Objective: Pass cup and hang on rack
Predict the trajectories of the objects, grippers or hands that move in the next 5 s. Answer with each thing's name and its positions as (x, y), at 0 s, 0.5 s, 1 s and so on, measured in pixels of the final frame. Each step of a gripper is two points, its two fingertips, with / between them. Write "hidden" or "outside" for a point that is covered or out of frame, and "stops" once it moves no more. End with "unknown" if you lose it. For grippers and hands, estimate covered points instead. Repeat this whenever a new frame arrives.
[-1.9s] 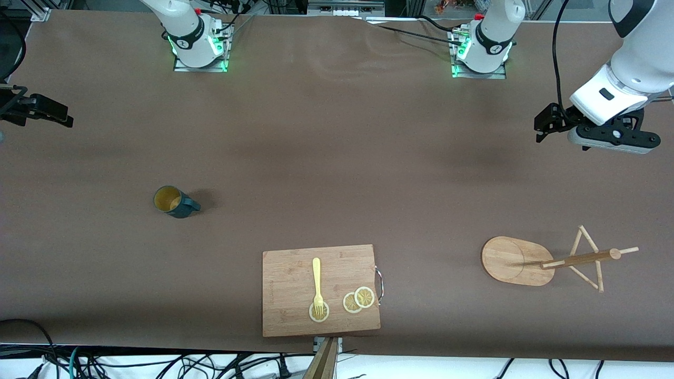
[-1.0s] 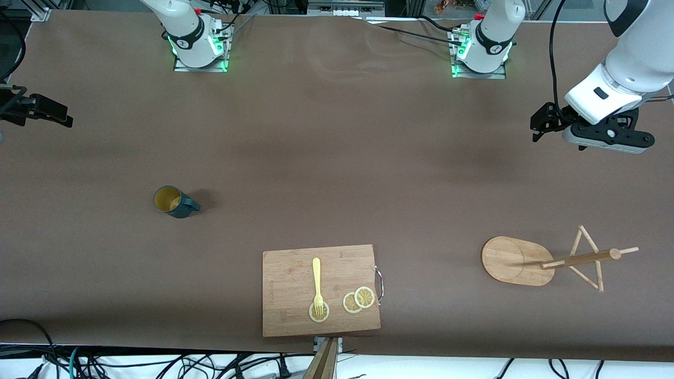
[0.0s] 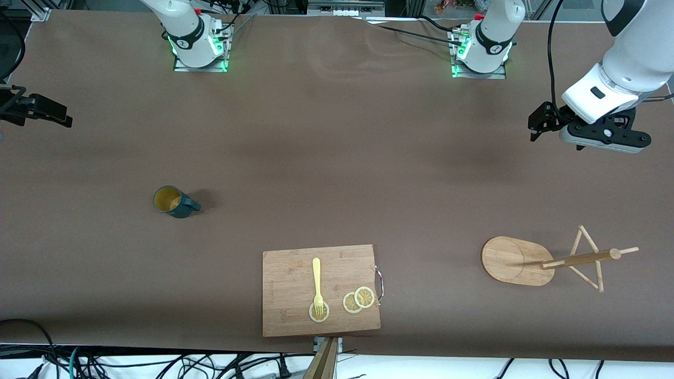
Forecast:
teal cup with yellow interior: (176, 201) (176, 201) (176, 201) (176, 201) (176, 201) (176, 201) (176, 201) (176, 201) (176, 201) (176, 202) (187, 210)
robot's right gripper: (25, 121)/(69, 123) (24, 121)/(67, 123) (31, 128)/(73, 130) (52, 145)/(91, 147) (80, 170)/(116, 171) (109, 192)/(142, 191) (129, 198)/(159, 198) (137, 196)/(165, 197) (145, 196)/(165, 197) (154, 198)/(159, 198) (157, 209)/(158, 209)

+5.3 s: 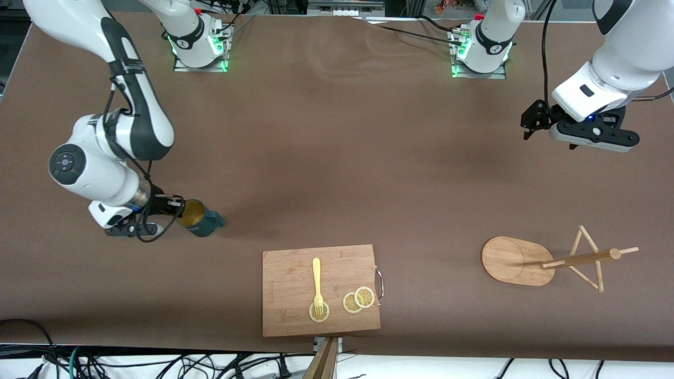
teal cup with yellow interior: (199, 218) (257, 219) (313, 213) (352, 197) (373, 176) (380, 166) stops
robot's left gripper: (526, 136)/(568, 144) (527, 136)/(569, 144) (527, 136)/(569, 144) (527, 135)/(569, 144) (527, 135)/(569, 143) (527, 135)/(569, 143) (528, 135)/(570, 143) (517, 140)/(556, 149) (495, 137)/(528, 152) (468, 131)/(480, 161) (423, 155)/(424, 185)
robot's right gripper: (178, 215)/(179, 215) (236, 212)/(237, 213) (298, 205)/(299, 205) (339, 186)/(340, 186) (360, 166)/(361, 167) (366, 159)/(367, 160) (364, 155)/(373, 159) (352, 150)/(380, 159) (313, 173)/(344, 177) (253, 187)/(287, 186) (180, 200)/(216, 196)

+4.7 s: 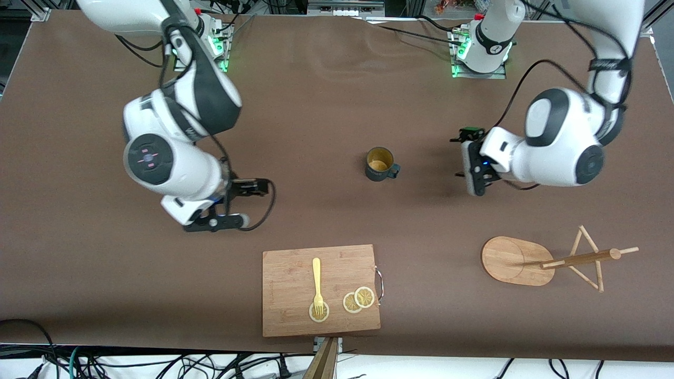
teal cup with yellow interior: (380, 164) (380, 164) (380, 164) (380, 164) (380, 162) (388, 160) (419, 167) (472, 179) (512, 191) (552, 202) (569, 214)
robot's left gripper: (454, 140)/(459, 171) (418, 159)/(417, 188) (399, 157)/(396, 183) (397, 161)/(395, 180) (394, 167)/(393, 173) (396, 162)/(396, 167) (431, 165)/(431, 172) (490, 169)/(488, 174) (534, 176)/(530, 179) (566, 189)/(560, 188) (585, 201)/(578, 200)
robot's right gripper: (227, 195)/(261, 193) (146, 197)/(183, 191) (80, 180)/(120, 177) (13, 151)/(60, 153) outside/(30, 131) outside/(41, 127) (1, 129)/(50, 127) stops

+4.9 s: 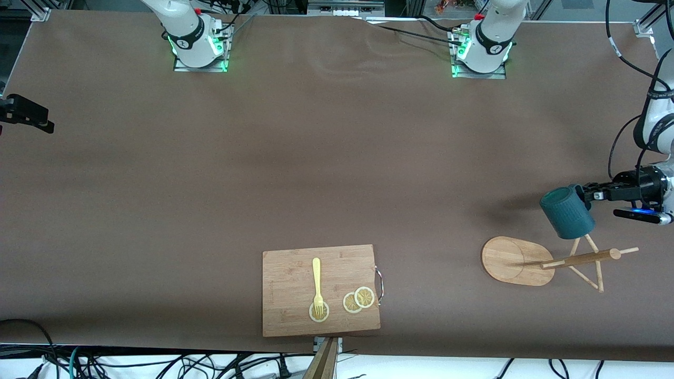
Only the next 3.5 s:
teal cup with yellow interior: (568, 212) (574, 224) (576, 232) stops
robot's left gripper: (583, 198)/(577, 197) (587, 214)/(580, 212) (596, 220)/(583, 215) (603, 207)/(587, 197) (576, 188)/(597, 185) (537, 177)/(576, 181) (521, 169)/(565, 175) (532, 139)/(575, 143)

